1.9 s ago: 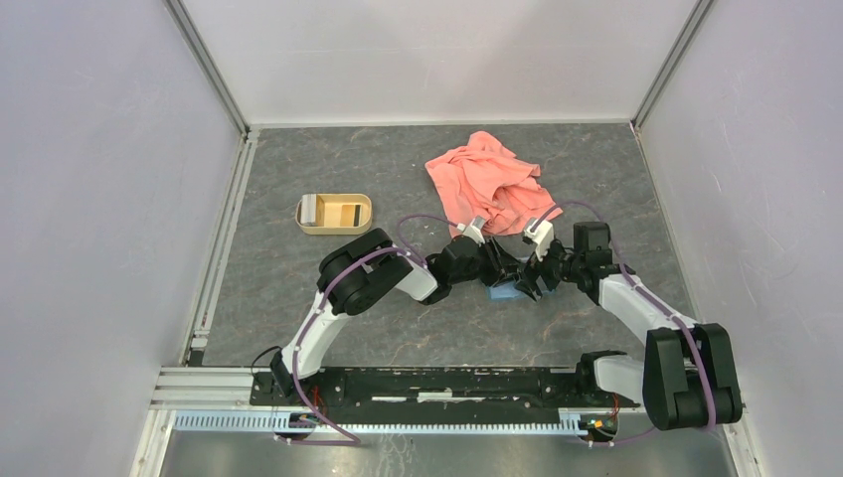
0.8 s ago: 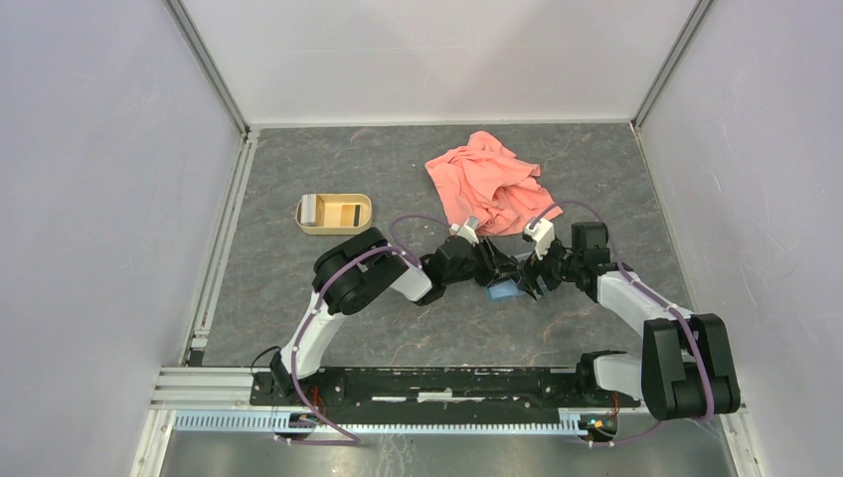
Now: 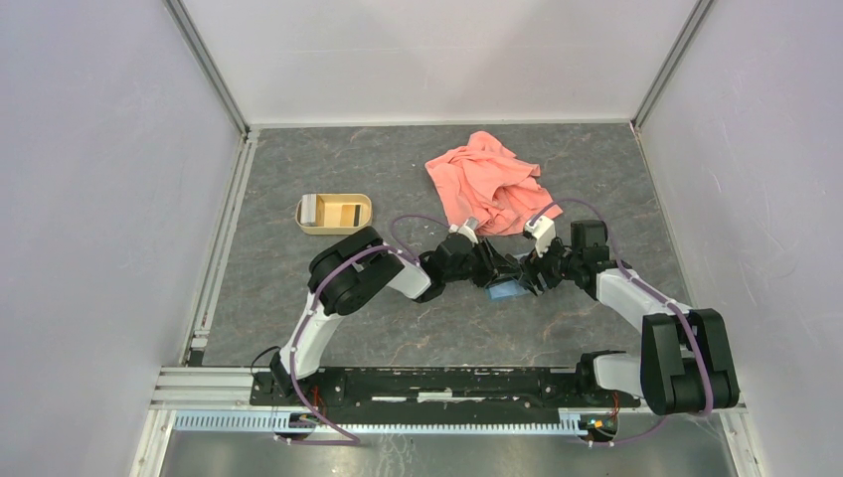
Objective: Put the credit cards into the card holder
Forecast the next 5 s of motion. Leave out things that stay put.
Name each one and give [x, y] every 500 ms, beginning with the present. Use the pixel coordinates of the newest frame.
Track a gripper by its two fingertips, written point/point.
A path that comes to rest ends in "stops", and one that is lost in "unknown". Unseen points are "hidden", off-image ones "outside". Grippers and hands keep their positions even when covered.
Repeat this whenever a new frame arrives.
black credit card: hidden hidden [512, 269] [516, 274] [528, 277] [533, 274] [531, 275] [531, 277] hidden hidden hidden
robot's right gripper: [519, 280]/[535, 263] [517, 282]/[534, 262] [532, 269]/[551, 250] [532, 271]/[550, 254] [535, 271]/[553, 257] [535, 271]/[553, 257] [531, 270]/[551, 248] [519, 279]/[539, 255] [512, 274]/[536, 252] [509, 281]/[533, 259] [514, 280]/[540, 259]

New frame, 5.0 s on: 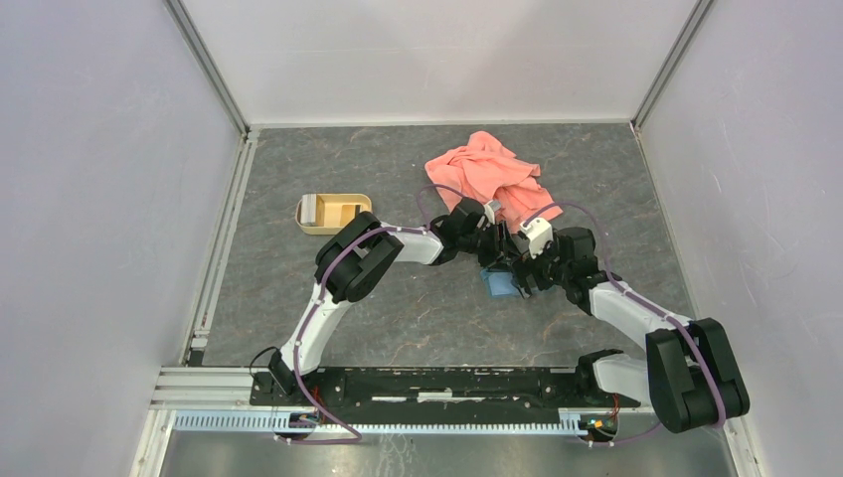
robot's left gripper: [518, 269]/[526, 265] [516, 268]/[525, 264] [516, 268]/[525, 263] [512, 267]/[522, 261] [503, 264]/[514, 257] [486, 259]/[498, 254] [453, 235]/[471, 235] [409, 233]/[435, 237] [445, 261]/[462, 265] [491, 261]/[500, 263] [500, 266]/[507, 268]
robot's right gripper: [514, 279]/[540, 259] [516, 278]/[543, 259] [513, 270]/[542, 254] [517, 268]/[547, 254] [524, 265]/[556, 254] [525, 261]/[556, 252] [514, 256]/[540, 236] stops

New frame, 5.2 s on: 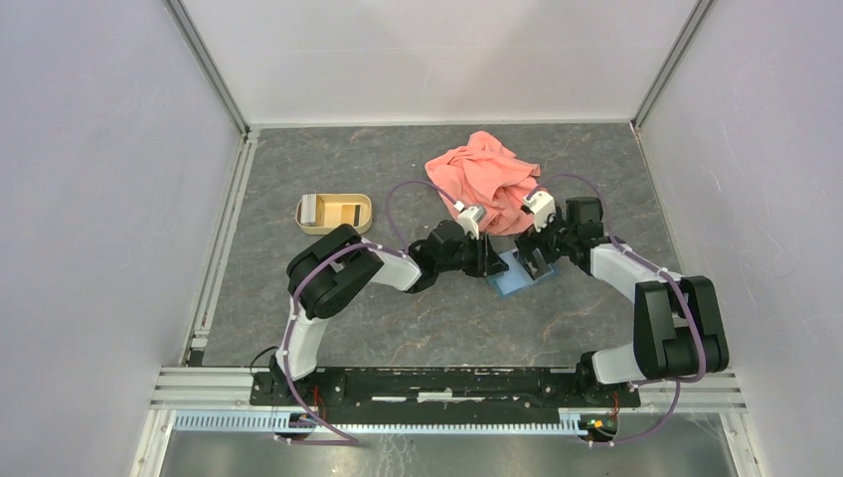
blue card holder: [518, 270] [518, 269] [518, 268] [517, 268] [508, 272] [499, 275] stops
black credit card: [531, 264] [530, 262] [530, 261] [529, 261] [521, 269] [514, 275] stops
robot's left gripper: [503, 267]/[508, 268] [500, 268]/[504, 269] [499, 269]/[502, 270] [497, 269]/[500, 270] [484, 265]/[488, 266] [444, 223]/[463, 232] [323, 186]/[358, 182] [294, 202]/[327, 199] [295, 206]/[322, 205] [297, 213]/[318, 213] [298, 211]/[316, 211]
robot's right gripper: [519, 258]/[542, 237] [517, 262]/[540, 242] [520, 258]/[543, 242] [517, 255]/[543, 238] [519, 260]/[542, 241] [527, 232]/[550, 201] [516, 253]/[532, 221] [517, 263]/[533, 234] stops

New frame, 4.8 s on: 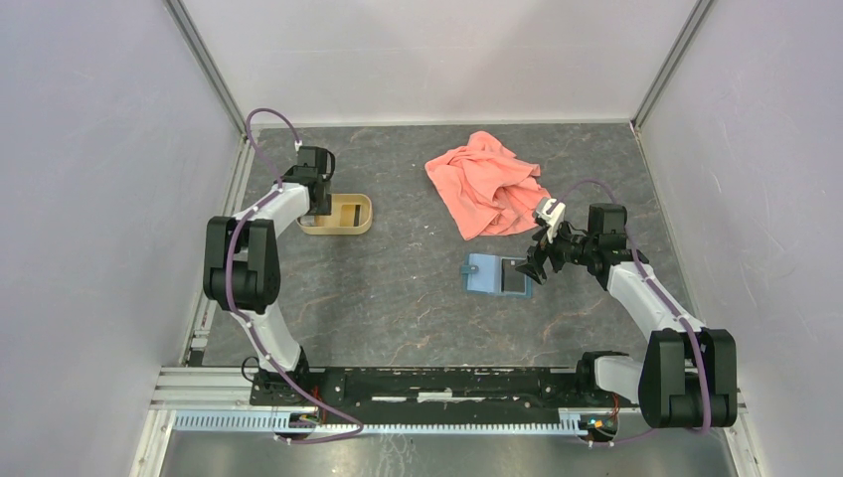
orange credit card: hidden hidden hidden hidden hidden hidden hidden hidden [342, 186] [402, 213] [470, 228]
robot's left gripper: [297, 212]/[316, 212] [299, 210]/[315, 210] [301, 208]/[313, 208] [310, 207]/[310, 207] [312, 208]/[312, 208] [309, 204]/[309, 204] [308, 207]/[308, 207] [305, 208]/[306, 208] [313, 200]/[313, 200] [410, 215]/[410, 215] [467, 228]/[467, 228]
robot's right gripper: [516, 265]/[532, 238] [516, 266]/[532, 238] [516, 266]/[532, 238] [515, 267]/[532, 239] [515, 267]/[532, 239] [515, 268]/[531, 240] [515, 268]/[531, 240] [515, 269]/[530, 241] [515, 269]/[530, 241] [506, 264]/[518, 233] [497, 247]/[506, 229]

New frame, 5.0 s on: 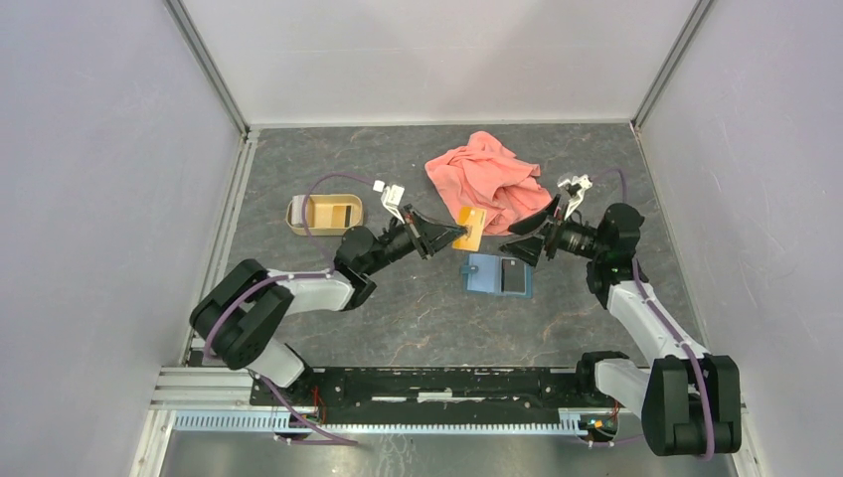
orange credit card: [469, 228] [488, 234] [497, 245] [510, 270] [507, 277] [508, 274] [507, 272] [506, 273] [505, 276] [501, 276] [498, 275]
robot's left gripper: [466, 228]/[466, 228] [485, 234]/[485, 234] [467, 229]/[475, 232] [418, 240]/[443, 249] [443, 262]/[464, 272] [452, 272]/[473, 278] [461, 271]/[476, 274] [465, 273]/[473, 275] stops
robot's right gripper: [498, 245]/[508, 228] [494, 239]/[497, 230] [500, 241]/[500, 241] [511, 269]/[511, 269] [510, 273]/[510, 273] [510, 269]/[510, 269] [510, 270]/[510, 270] [509, 269]/[509, 269] [510, 276]/[510, 276] [504, 275]/[504, 275] [495, 270]/[499, 274]

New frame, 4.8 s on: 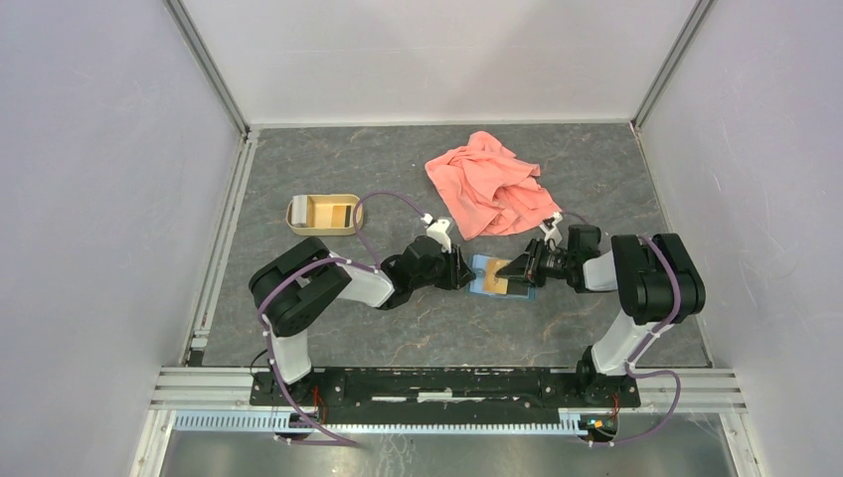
robot's right gripper: [497, 273]/[499, 275] [493, 268]/[502, 273] [486, 271]/[501, 271] [486, 273]/[506, 266] [491, 276]/[513, 263] [489, 287]/[509, 269] [492, 290]/[512, 267] [497, 288]/[514, 267] [499, 287]/[517, 267] [494, 293]/[506, 276] [498, 287]/[511, 264]

